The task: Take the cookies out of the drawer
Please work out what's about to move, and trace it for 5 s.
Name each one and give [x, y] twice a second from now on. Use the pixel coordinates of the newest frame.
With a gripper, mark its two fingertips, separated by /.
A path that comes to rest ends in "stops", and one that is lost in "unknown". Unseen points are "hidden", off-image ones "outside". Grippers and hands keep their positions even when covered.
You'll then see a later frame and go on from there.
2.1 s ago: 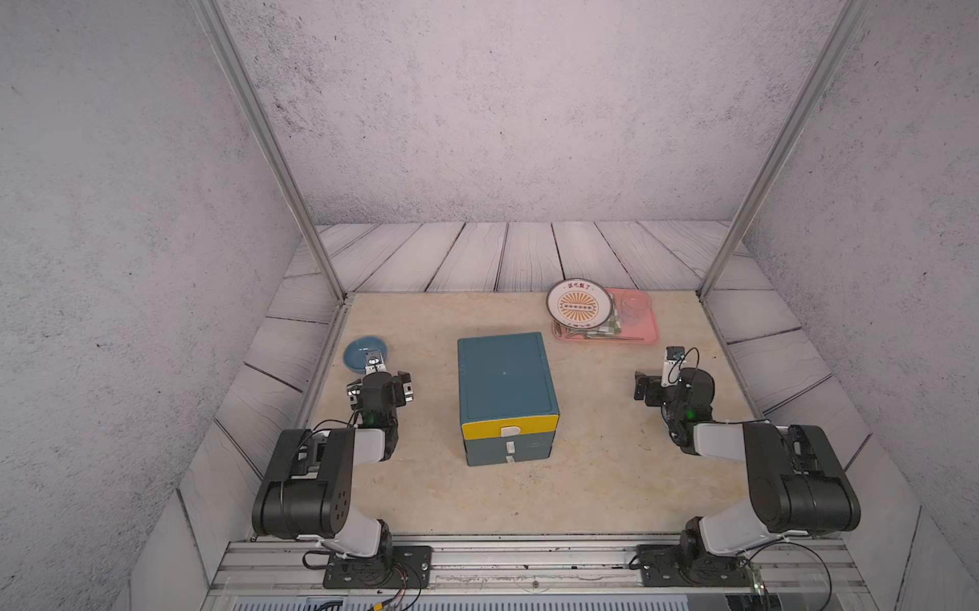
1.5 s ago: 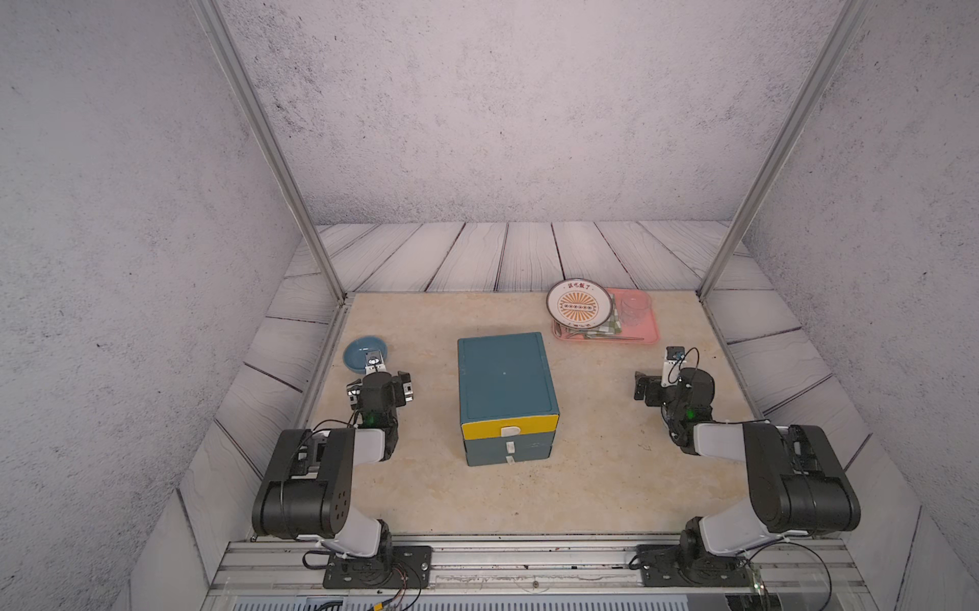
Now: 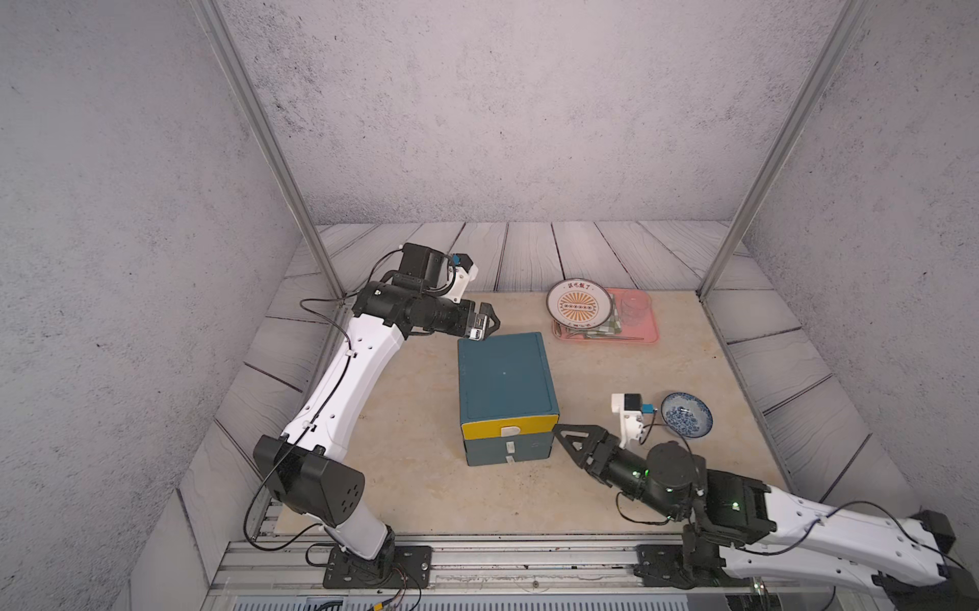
teal drawer cabinet: [506, 397] [506, 397] [506, 397] [506, 397] [506, 396] [505, 390] [504, 385] stops
yellow drawer: [509, 426] [509, 426] [509, 426] [509, 426] [510, 423] [511, 416] [512, 409] [512, 403] stops
robot's left gripper: [462, 318]/[498, 324] [466, 342]/[499, 349] stops
robot's right gripper: [553, 427]/[565, 437] [492, 439]/[507, 447] [501, 432]/[509, 444] [513, 426]/[518, 439] [507, 421]/[509, 434] [507, 413]/[510, 424] [510, 403]/[512, 411] [510, 408]/[511, 410] [511, 401]/[513, 409] stops

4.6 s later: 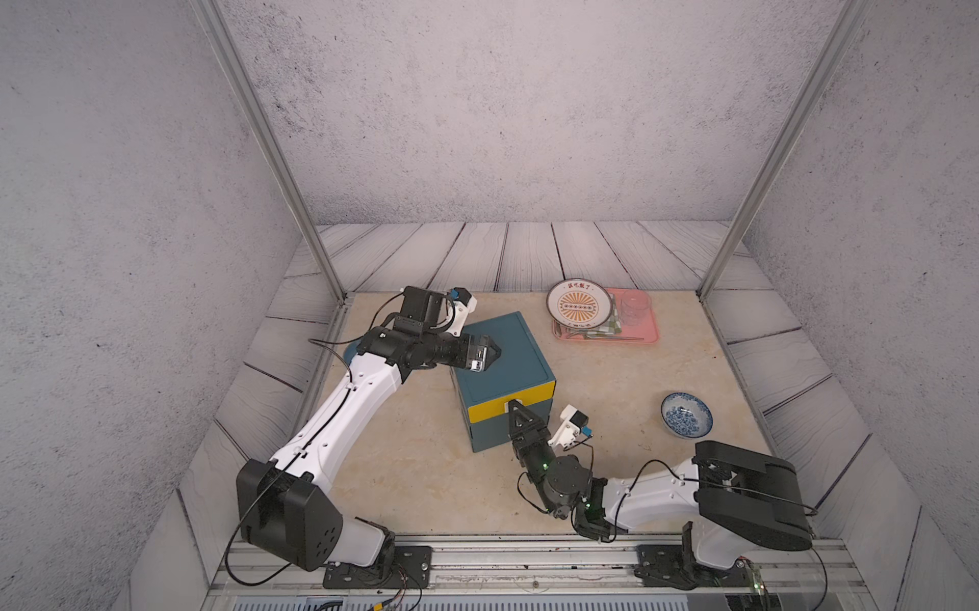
yellow drawer: [511, 402] [510, 401] [509, 399] [508, 399] [507, 404] [508, 419] [511, 430] stops
yellow cookie packet: hidden hidden hidden hidden hidden [502, 415] [508, 436] stops
yellow cookie packet: hidden hidden hidden hidden hidden [532, 407] [539, 429] stops
yellow cookie packet: hidden hidden hidden hidden hidden [474, 422] [478, 443] stops
robot's left gripper: [466, 348]/[500, 353] [466, 348]/[499, 355] [465, 348]/[499, 355] [465, 349]/[498, 355] [464, 349]/[498, 355] [465, 348]/[499, 354] [466, 347]/[499, 353] [466, 347]/[499, 353] [450, 339]/[486, 337] [415, 389]/[458, 382] [426, 437]/[464, 435]
robot's right gripper: [512, 400]/[514, 411] [514, 398]/[517, 411] [508, 396]/[511, 406] [507, 395]/[509, 403] [505, 401]/[506, 409] [509, 442]/[511, 449] [513, 462]/[515, 470] [514, 466]/[517, 478] [521, 470]/[532, 487] [633, 381]/[658, 402] [504, 403]/[534, 400]

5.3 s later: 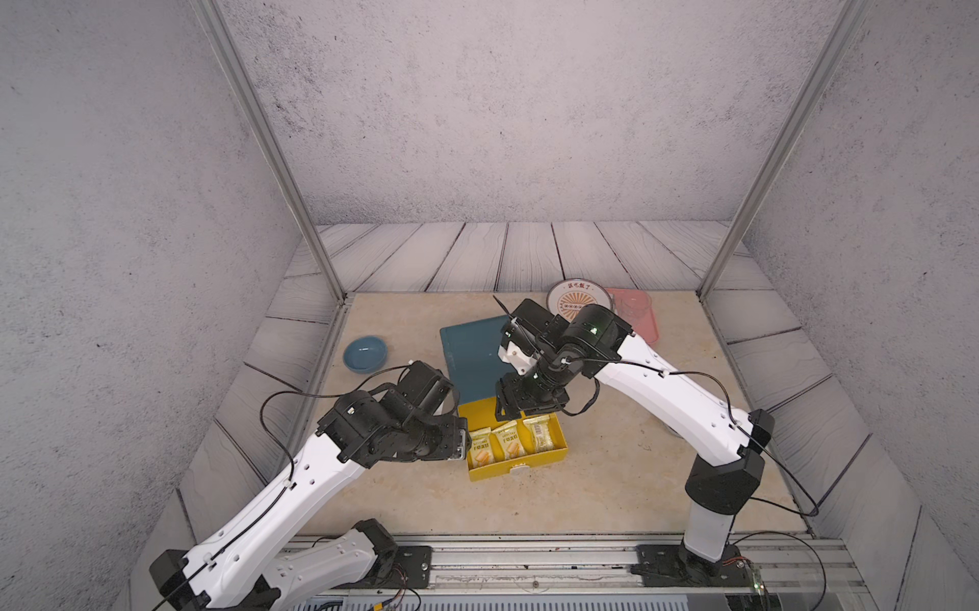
yellow cookie packet: [509, 440] [509, 440] [509, 440] [509, 440] [509, 440] [514, 440] [517, 438] [522, 434] [582, 394] [620, 381] [618, 386]
robot's left gripper: [437, 445]/[470, 444] [448, 441]/[478, 439] [446, 441]/[478, 440] [443, 440]/[478, 438] [441, 439]/[477, 437] [440, 437]/[477, 436] [439, 436]/[476, 435] [438, 434]/[477, 433] [431, 404]/[475, 402] [451, 394]/[498, 396] [471, 415]/[521, 418]
robot's right gripper: [497, 419]/[525, 414] [494, 443]/[521, 435] [499, 443]/[526, 432] [496, 440]/[523, 430] [494, 443]/[520, 431] [499, 440]/[519, 431] [506, 437]/[522, 429] [505, 421]/[522, 414] [547, 371]/[565, 367] [616, 365]/[632, 365] [609, 377]/[633, 377]

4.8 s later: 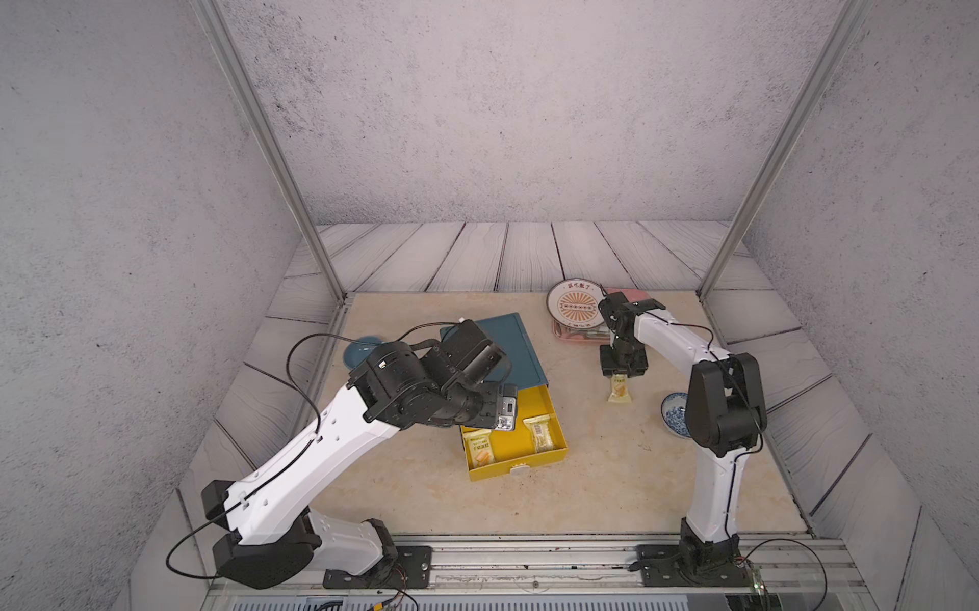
yellow cookie packet: [540, 434] [540, 434] [540, 434] [540, 434] [540, 434] [506, 434] [505, 434] [505, 434] [505, 434] [505, 435] [504, 426]
robot's left gripper: [466, 408]/[515, 411] [474, 420]/[523, 423] [523, 418]/[536, 418] [542, 426]/[552, 425] [536, 429]/[547, 428] [499, 420]/[517, 418] [488, 417]/[523, 415] [485, 425]/[521, 423] [491, 427]/[526, 425] [495, 428]/[521, 427] [494, 426]/[512, 427]

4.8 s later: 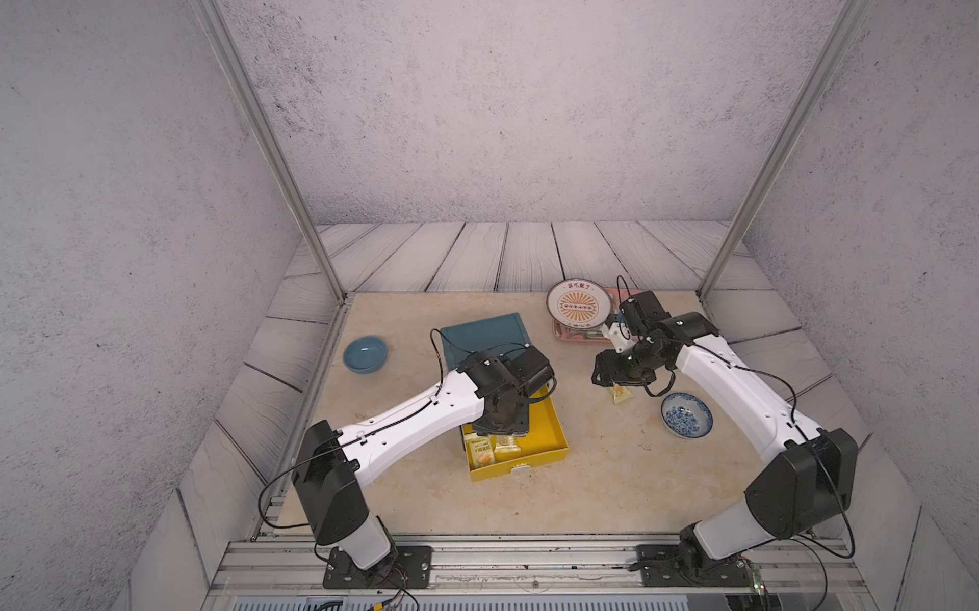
yellow cookie packet: [505, 435] [503, 412] [501, 388] [500, 370] [499, 370] [499, 370] [499, 371] [494, 367] [483, 364] [463, 345] [411, 388]
robot's left gripper: [494, 426]/[514, 427] [497, 419]/[513, 420] [499, 381]/[518, 380] [460, 374]/[489, 370] [481, 347]/[520, 357] [479, 348]/[511, 373] [484, 353]/[513, 378] [489, 358]/[508, 374] [483, 357]/[495, 365] [460, 332]/[476, 338] [383, 343]/[403, 339]

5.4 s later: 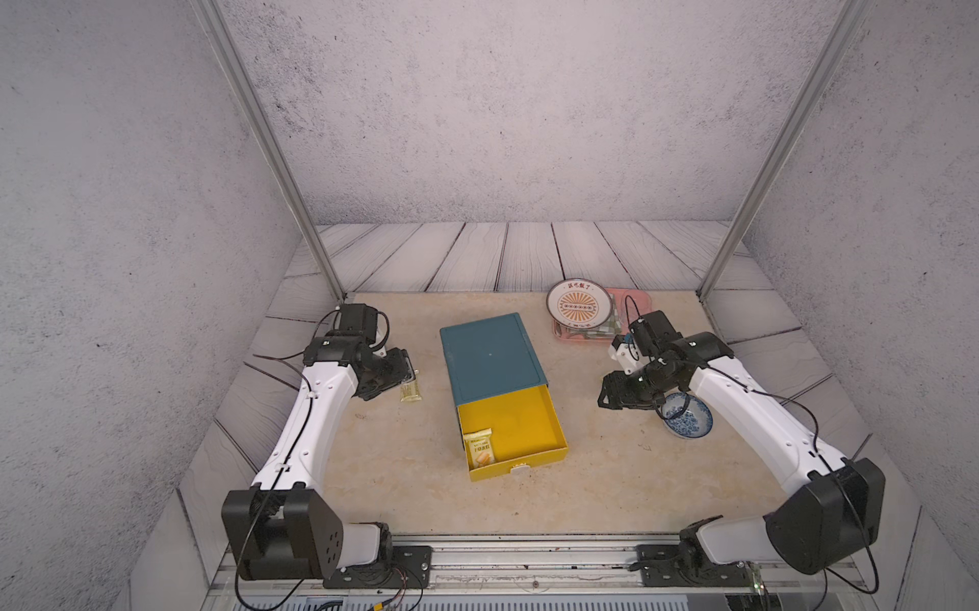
yellow cookie packet: [479, 448] [479, 448] [479, 448] [479, 448] [482, 446] [500, 441] [509, 440] [506, 441] [500, 443] [500, 443] hidden
robot's left gripper: [387, 385]/[412, 373] [415, 345]/[445, 334] [451, 357]/[480, 352] [452, 369]/[482, 367] [455, 368]/[484, 366] [463, 366]/[490, 364] [460, 375]/[489, 374] [457, 376]/[487, 375] [456, 376]/[486, 376] [452, 376]/[487, 373] [431, 373]/[470, 366]
robot's right gripper: [599, 404]/[621, 404] [524, 416]/[545, 407] [493, 442]/[514, 432] [484, 446]/[505, 438] [486, 443]/[493, 440] [503, 438]/[507, 436] [510, 418]/[528, 411] [489, 435]/[515, 422] [490, 439]/[521, 423] [490, 435]/[523, 421] [476, 449]/[508, 434]

